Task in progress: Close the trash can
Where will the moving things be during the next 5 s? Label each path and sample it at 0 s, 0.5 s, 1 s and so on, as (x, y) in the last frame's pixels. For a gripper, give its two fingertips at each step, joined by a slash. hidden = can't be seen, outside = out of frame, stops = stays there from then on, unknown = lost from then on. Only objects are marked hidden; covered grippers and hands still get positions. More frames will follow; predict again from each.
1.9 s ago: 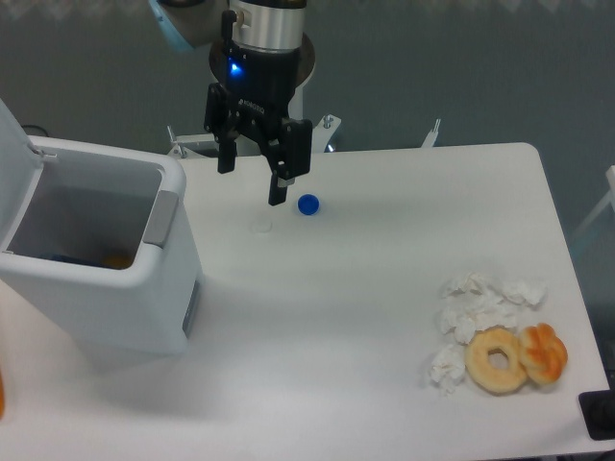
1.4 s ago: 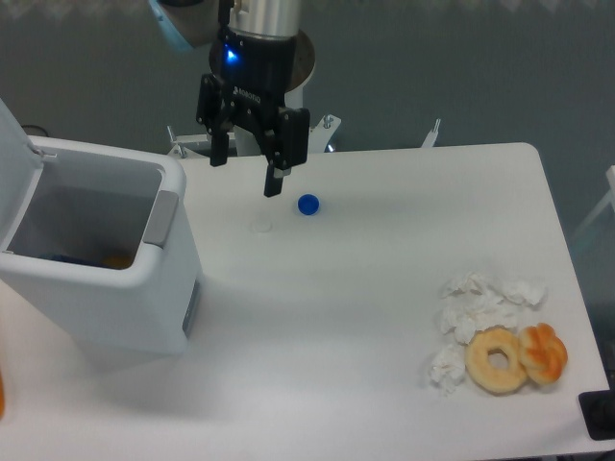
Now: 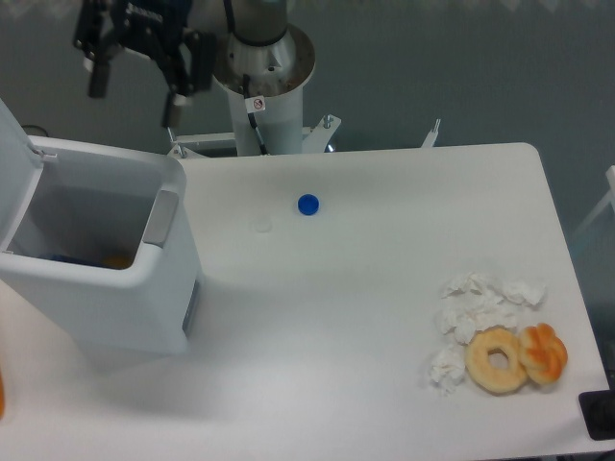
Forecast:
white trash can lid: (13, 173) (13, 173) (13, 173) (13, 173) (13, 173) (13, 173) (13, 172) (13, 170) (13, 168) (20, 175) (27, 181)
gripper: (168, 130)/(101, 103) (68, 78)/outside outside outside outside outside outside outside outside outside (21, 130)/outside

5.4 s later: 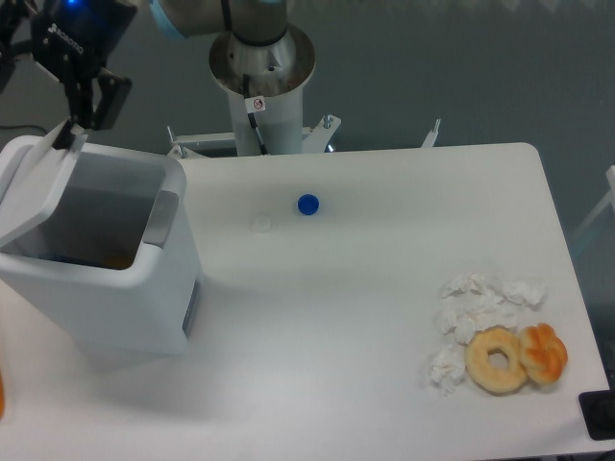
white trash can lid: (33, 186) (45, 191) (55, 194) (63, 198) (68, 202) (71, 205) stops
gripper: (59, 145)/outside (82, 161)/(17, 114) (91, 179)/(29, 133) (115, 195)/(56, 150) (127, 204)/(69, 161) (129, 207)/(72, 165) (130, 209)/(74, 167) stops

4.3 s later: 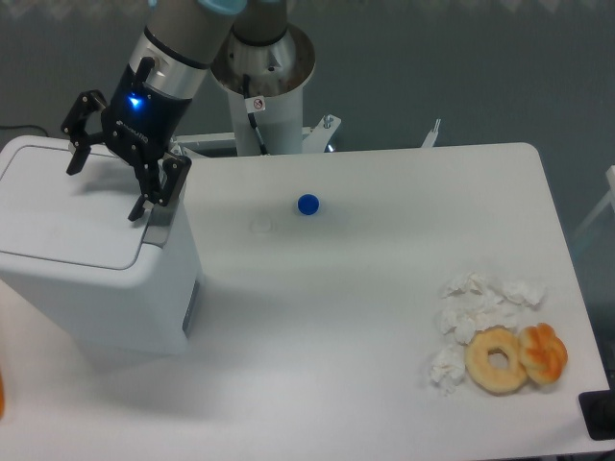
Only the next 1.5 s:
gripper: (131, 215)/(75, 173) (131, 214)/(75, 172) (152, 207)/(92, 167) (250, 191)/(182, 166)

